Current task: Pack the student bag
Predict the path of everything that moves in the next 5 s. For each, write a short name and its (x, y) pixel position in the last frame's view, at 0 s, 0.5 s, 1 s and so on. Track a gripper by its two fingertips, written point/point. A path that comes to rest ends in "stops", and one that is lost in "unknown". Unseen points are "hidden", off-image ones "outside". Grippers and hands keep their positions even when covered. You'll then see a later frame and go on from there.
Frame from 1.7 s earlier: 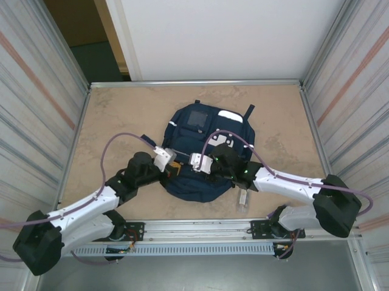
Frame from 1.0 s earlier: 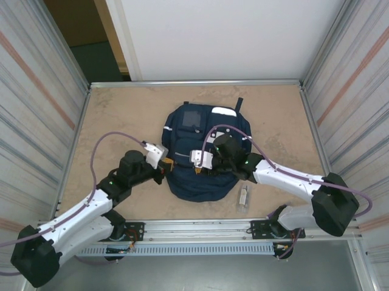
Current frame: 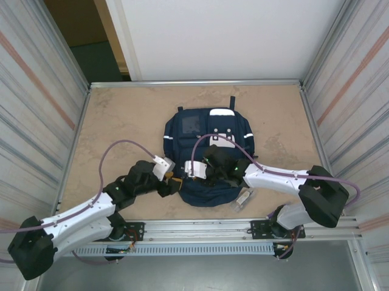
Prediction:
navy backpack: (208, 155) (208, 156) (208, 157) (208, 158) (209, 157) (213, 156) (215, 156) (215, 156) (215, 156) (203, 150) (187, 152)
left gripper: (181, 175)/(181, 182) (183, 176)/(183, 182) (185, 177)/(185, 182) (187, 177)/(186, 181) (185, 174)/(184, 177) (183, 166)/(183, 169) (182, 161)/(181, 163) (188, 155)/(187, 164) (199, 150)/(198, 158) (185, 141)/(184, 144) (172, 146)/(171, 149)
right gripper: (192, 180)/(191, 176) (194, 179)/(193, 176) (196, 179)/(194, 175) (197, 178)/(196, 175) (198, 178)/(197, 174) (199, 177)/(197, 173) (200, 170)/(198, 166) (201, 162)/(200, 158) (204, 165)/(202, 160) (226, 158)/(226, 152) (210, 161)/(210, 155)

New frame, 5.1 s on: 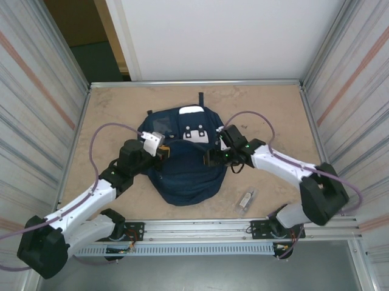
navy backpack: (184, 153) (177, 150) (170, 146) stops
clear plastic case: (246, 201) (246, 201) (246, 201) (245, 204) (230, 192) (198, 153) (192, 151) (186, 150) (182, 149) hidden hidden
left gripper: (170, 148)/(168, 151) (172, 148)/(170, 151) (174, 149)/(172, 152) (174, 149)/(173, 152) (175, 149)/(174, 152) (177, 150)/(176, 153) (177, 150)/(176, 153) (177, 151)/(175, 154) (177, 152)/(176, 155) (181, 155)/(180, 158) (186, 158)/(184, 161)
right gripper: (204, 162)/(204, 156) (224, 179)/(219, 172) (244, 195)/(235, 187) (249, 203)/(241, 199) (235, 189)/(229, 185) (205, 153)/(199, 145) (200, 153)/(194, 144) (196, 152)/(188, 144) (201, 157)/(193, 149) (244, 182)/(235, 173) (279, 203)/(270, 194)

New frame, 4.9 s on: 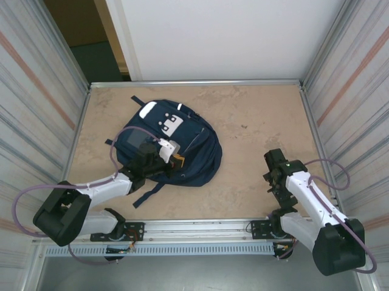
navy backpack: (168, 144) (172, 144) (176, 144) (177, 144) (177, 145) (176, 145) (176, 146) (176, 146) (176, 146) (177, 146) (182, 145)
purple marker: (277, 213) (277, 213) (276, 211) (269, 202) (238, 172) (206, 153) (188, 150) hidden hidden hidden hidden
left gripper: (185, 158)/(183, 161) (189, 156)/(188, 159) (193, 155)/(191, 158) (193, 154)/(192, 158) (189, 151)/(188, 154) (187, 149)/(185, 152) (186, 149)/(185, 152) (184, 152)/(185, 161) (179, 162)/(180, 173) (179, 171)/(177, 176) (188, 161)/(186, 164)
right gripper: (278, 201)/(269, 192) (281, 208)/(274, 200) (281, 211)/(277, 205) (277, 202)/(275, 197) (245, 169)/(242, 164) (216, 152)/(209, 144) (206, 155)/(195, 143) (208, 160)/(202, 151) (204, 163)/(204, 157) (203, 168)/(203, 162) (196, 179)/(195, 174)

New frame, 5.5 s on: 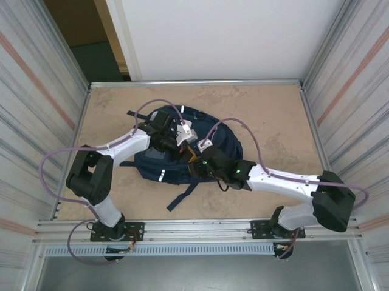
navy backpack: (186, 146) (187, 146) (185, 147) (183, 149) (185, 151) (186, 152) (185, 153) (183, 155) (176, 151) (177, 145) (177, 145)
left gripper: (197, 156)/(194, 159) (198, 156)/(195, 159) (194, 159)/(191, 162) (192, 160)/(190, 163) (194, 158)/(192, 161) (191, 156)/(189, 159) (192, 159)/(189, 162) (193, 161)/(190, 164) (180, 159)/(178, 164) (172, 150)/(174, 163) (179, 159)/(180, 166)
right gripper: (190, 171)/(189, 166) (198, 166)/(197, 161) (212, 163)/(211, 157) (207, 168)/(206, 163) (188, 174)/(187, 169) (174, 173)/(174, 167) (195, 168)/(194, 163) (215, 164)/(214, 158) (209, 170)/(208, 165) (196, 175)/(194, 170) (196, 173)/(194, 168)

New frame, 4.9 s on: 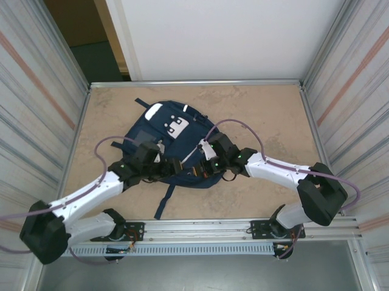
navy backpack: (176, 145) (178, 143) (179, 142) (187, 140) (189, 141) (188, 140) (192, 138) stops
left gripper: (181, 161)/(182, 167) (174, 153)/(175, 159) (168, 146)/(169, 151) (167, 141)/(168, 146) (166, 150)/(159, 158) (161, 148)/(156, 158) (158, 133)/(151, 143) (166, 139)/(155, 150) (171, 147)/(164, 157) (171, 146)/(169, 152) (164, 142)/(165, 149)
right gripper: (195, 174)/(193, 169) (199, 170)/(197, 164) (203, 166)/(202, 160) (193, 170)/(191, 164) (186, 173)/(184, 167) (195, 172)/(194, 166) (193, 171)/(191, 165) (184, 172)/(182, 166) (187, 172)/(185, 166) (195, 170)/(193, 164) (212, 157)/(211, 151)

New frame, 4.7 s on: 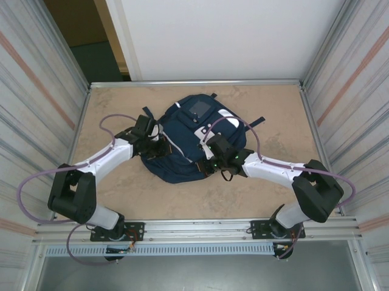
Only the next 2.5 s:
left gripper: (170, 145)/(171, 150) (159, 140)/(160, 147) (141, 152)/(142, 156) (143, 147)/(143, 151) (142, 142)/(142, 146) (145, 138)/(145, 141)
right gripper: (199, 169)/(196, 164) (220, 149)/(220, 143) (260, 158)/(261, 153) (259, 150)/(260, 144) (257, 137)/(258, 132) (257, 138)/(258, 133)

